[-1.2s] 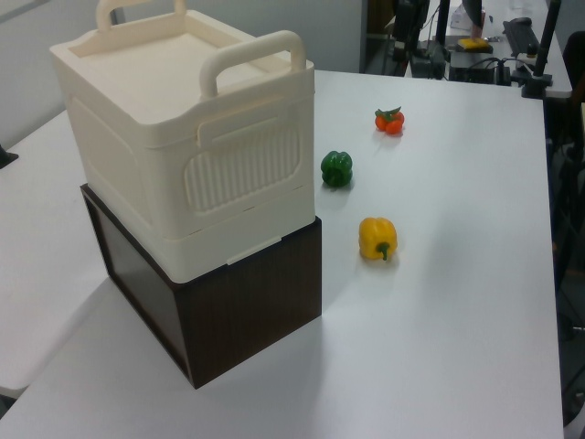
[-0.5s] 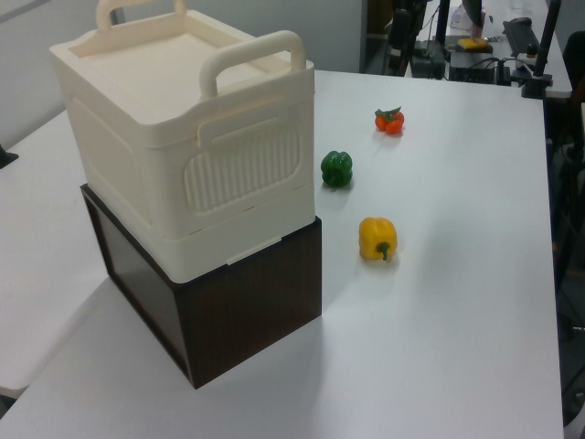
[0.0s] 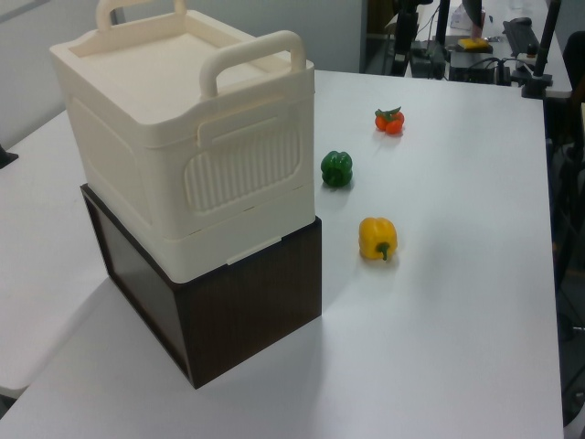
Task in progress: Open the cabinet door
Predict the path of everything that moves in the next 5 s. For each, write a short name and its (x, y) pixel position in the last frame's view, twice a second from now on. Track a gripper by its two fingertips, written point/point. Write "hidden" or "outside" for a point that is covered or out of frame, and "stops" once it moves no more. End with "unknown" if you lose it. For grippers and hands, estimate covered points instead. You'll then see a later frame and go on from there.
gripper: (399, 61)/(396, 75) (373, 92)/(384, 108) (345, 111)/(363, 126) (325, 112)/(343, 122) (316, 113)/(327, 118) (307, 118)/(318, 123) (298, 122)/(309, 128) (300, 123)/(306, 127) (312, 119)/(318, 122) (329, 110)/(334, 113) (346, 95)/(351, 97)

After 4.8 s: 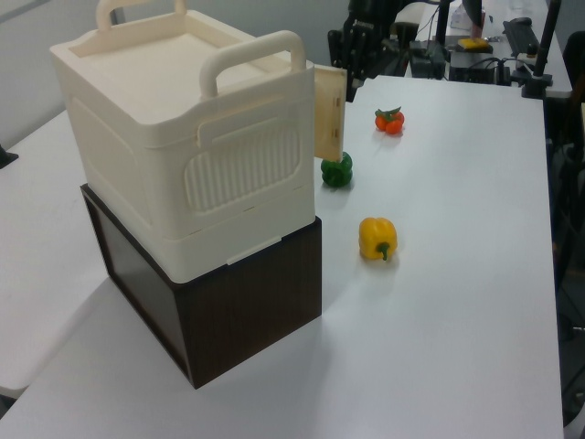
cream cabinet door: (281, 101) (287, 91) (286, 83) (284, 79) (283, 78) (282, 77) (276, 73) (270, 71) stops
gripper: (340, 101)/(346, 103) (351, 85)/(356, 87) (353, 67)/(357, 70) (345, 49)/(349, 52) (347, 49)/(352, 52) (342, 59)/(348, 64) (330, 53)/(334, 58) (318, 46)/(321, 52) (350, 34)/(357, 43) (397, 24)/(408, 30) (427, 36)/(412, 45)

